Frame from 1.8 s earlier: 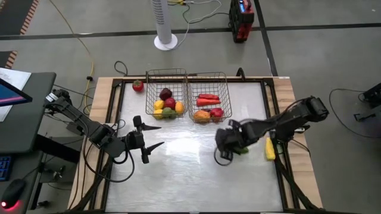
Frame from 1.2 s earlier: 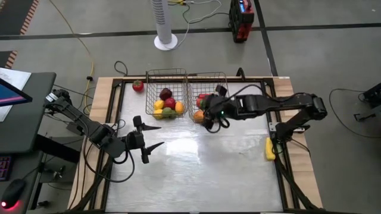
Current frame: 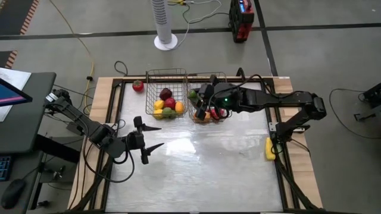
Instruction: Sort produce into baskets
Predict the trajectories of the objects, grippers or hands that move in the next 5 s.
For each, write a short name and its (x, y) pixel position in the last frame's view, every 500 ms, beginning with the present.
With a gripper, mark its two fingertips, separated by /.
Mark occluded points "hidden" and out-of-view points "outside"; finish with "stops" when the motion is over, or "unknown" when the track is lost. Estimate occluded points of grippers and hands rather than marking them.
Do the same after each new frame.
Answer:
robot's right gripper: (188, 97)/(191, 90) (188, 97)/(191, 90) (188, 97)/(192, 90) (193, 100)/(195, 91) (212, 113)/(215, 102) (247, 144)/(252, 133) (269, 157)/(275, 147) (266, 159)/(271, 150) (269, 163)/(277, 155) (265, 163)/(273, 155) (262, 163)/(268, 155)

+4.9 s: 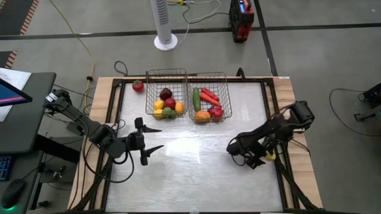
yellow corn cob: (270, 149) (250, 141) (239, 127) (242, 132) (245, 139) (249, 146) (251, 146) (251, 145) (251, 145) (240, 140) (218, 112)
robot's left gripper: (162, 132)/(164, 145) (162, 132)/(164, 145) (162, 132)/(164, 145) (162, 132)/(164, 145) (162, 132)/(164, 145) (162, 132)/(164, 145) (162, 132)/(164, 145) (157, 132)/(159, 145) (155, 132)/(157, 145) (153, 128)/(157, 141) (154, 129)/(156, 142)
robot's right gripper: (265, 163)/(272, 154) (244, 165)/(249, 155) (237, 144)/(240, 134) (233, 135)/(237, 125) (235, 145)/(238, 135) (238, 143)/(243, 134) (249, 145)/(257, 138) (248, 147)/(257, 141) (247, 149)/(254, 142) (240, 146)/(243, 141) (213, 117)/(217, 110)

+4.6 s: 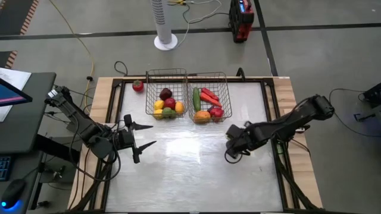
yellow corn cob: (238, 139) (214, 105) (208, 98) (203, 108) stops
robot's left gripper: (153, 127)/(157, 141) (153, 128)/(156, 141) (146, 110)/(154, 120) (136, 90)/(145, 96) (134, 88)/(143, 94) (131, 85)/(139, 89) (132, 79)/(140, 83) (131, 80)/(136, 88) (135, 85)/(138, 93) stops
robot's right gripper: (233, 143)/(237, 137) (210, 110)/(214, 104) (204, 101)/(209, 92) (203, 112)/(207, 102) (205, 118)/(209, 108) (214, 109)/(219, 100) (216, 108)/(221, 98) (215, 111)/(220, 101) (214, 113)/(219, 103) (215, 114)/(218, 104) (214, 117)/(218, 107)

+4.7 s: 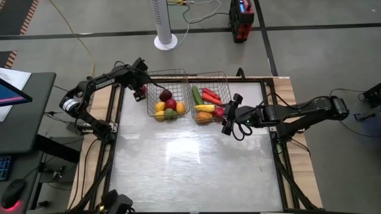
red tomato: (141, 89) (141, 89) (141, 89) (138, 88) (134, 87) (133, 86) (133, 86) (134, 86) (136, 89) (140, 94) (148, 101)
robot's left gripper: (135, 84)/(139, 93) (137, 83)/(141, 92) (138, 79)/(144, 90) (142, 82)/(147, 92) (136, 79)/(142, 89) (130, 80)/(138, 89) (132, 83)/(139, 92) (135, 85)/(141, 92) (131, 89)/(137, 97) (134, 92)/(140, 99) (144, 98)/(148, 108)

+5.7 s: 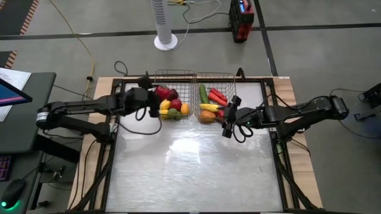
dark purple fruit: (172, 95) (173, 95) (175, 94) (178, 93) (180, 93) stops
robot's left gripper: (160, 86)/(164, 97) (165, 88)/(170, 102) (162, 99)/(165, 112) (156, 106)/(159, 118) (154, 114)/(156, 125) (152, 115)/(154, 126) (148, 112)/(151, 123) stops
robot's right gripper: (214, 119)/(217, 108) (214, 119)/(217, 108) (225, 114)/(229, 104) (233, 108)/(237, 99) (232, 118)/(235, 110) (233, 122)/(236, 112) (240, 123)/(241, 113) (240, 122)/(241, 114) (239, 125)/(240, 116) stops

